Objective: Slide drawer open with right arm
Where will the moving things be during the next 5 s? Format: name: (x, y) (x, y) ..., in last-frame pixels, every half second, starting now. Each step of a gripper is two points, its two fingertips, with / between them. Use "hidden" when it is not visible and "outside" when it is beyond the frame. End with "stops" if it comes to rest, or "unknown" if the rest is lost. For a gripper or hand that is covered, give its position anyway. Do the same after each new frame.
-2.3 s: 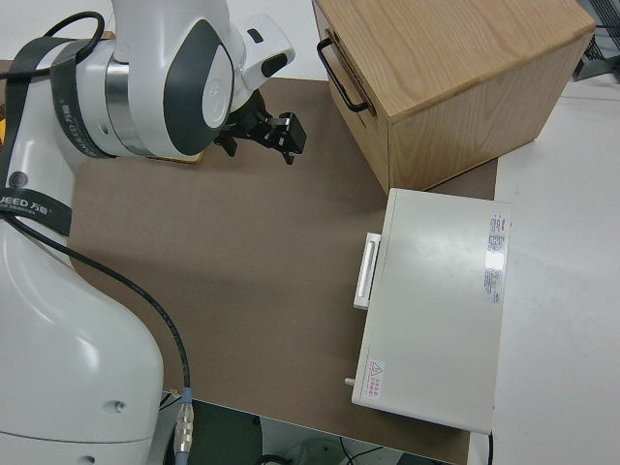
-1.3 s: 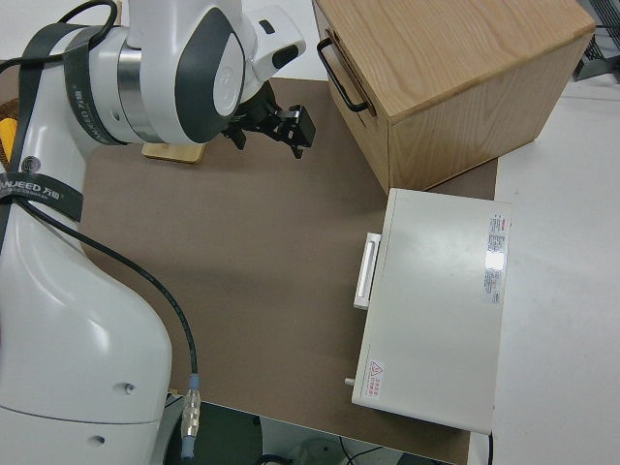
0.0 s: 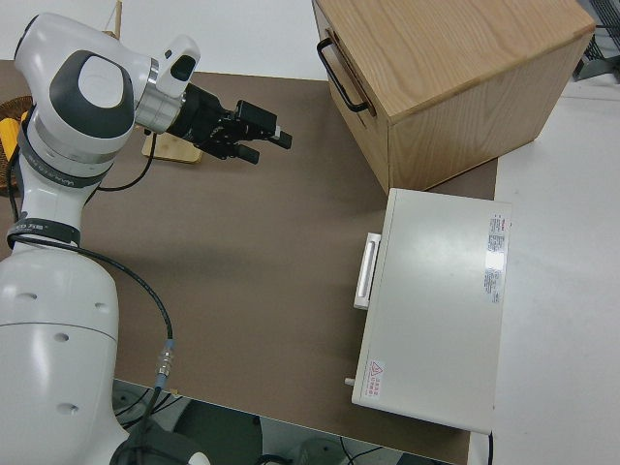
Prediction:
robot's right gripper: (293, 143)/(264, 160) (293, 138)/(274, 163) (296, 122)/(290, 155) (303, 105)/(301, 140) (326, 92)/(327, 128) (340, 78)/(342, 114) (349, 78)/(350, 112) (352, 84)/(352, 103) (349, 85)/(349, 100) stops

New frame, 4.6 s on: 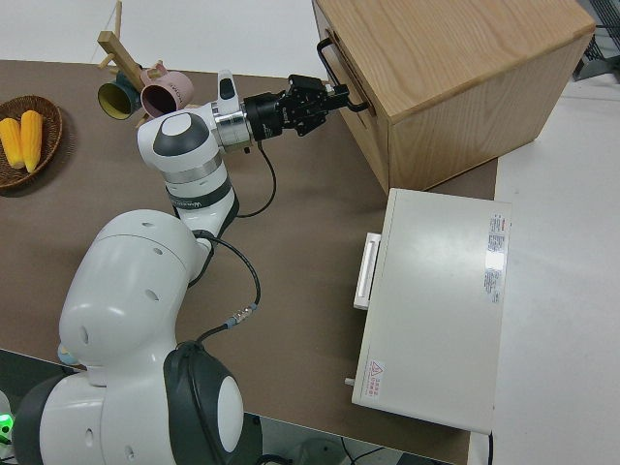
wooden drawer with black handle: (351, 79) (351, 79) (349, 81) (347, 83) (341, 87) (328, 96) (317, 101) (306, 107) (297, 111) (291, 114) (288, 116)
small green carton: hidden hidden hidden hidden hidden (359, 99) (336, 109) (313, 119) (293, 128) (281, 134) (277, 137)
robot's right gripper: (350, 88)/(349, 98) (351, 89)/(351, 96) (351, 90)/(351, 96) (349, 90)/(349, 96) (329, 100)/(329, 106) (303, 112)/(303, 118) (270, 126)/(271, 132) (252, 135)/(252, 141) (231, 146)/(232, 151) (219, 152)/(220, 157) (208, 158)/(209, 164)

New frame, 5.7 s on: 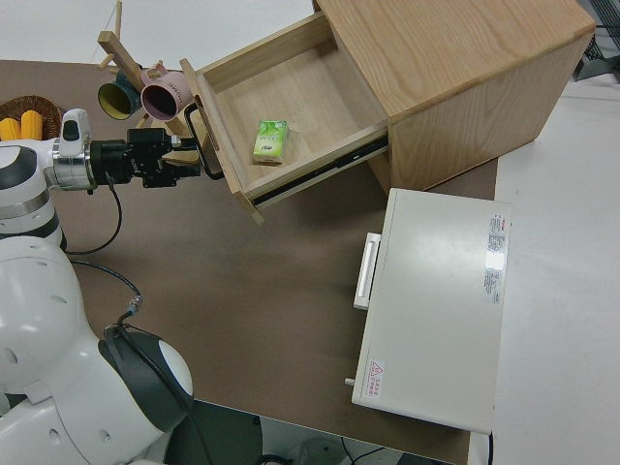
robot's right gripper: (197, 146)/(201, 169) (195, 144)/(199, 171) (185, 148)/(190, 175) (173, 158)/(168, 183) (161, 166)/(147, 187) (170, 168)/(146, 184) (210, 165)/(169, 176) (269, 183)/(218, 187) (311, 191)/(256, 188) (337, 187)/(281, 178) (325, 182)/(270, 173)

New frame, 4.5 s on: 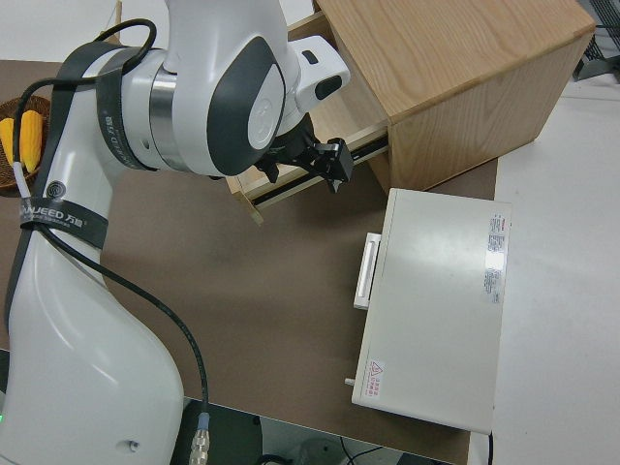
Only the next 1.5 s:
robot's right gripper: (337, 187)/(281, 177) (323, 180)/(268, 171) (294, 160)/(240, 151) (282, 151)/(230, 141)

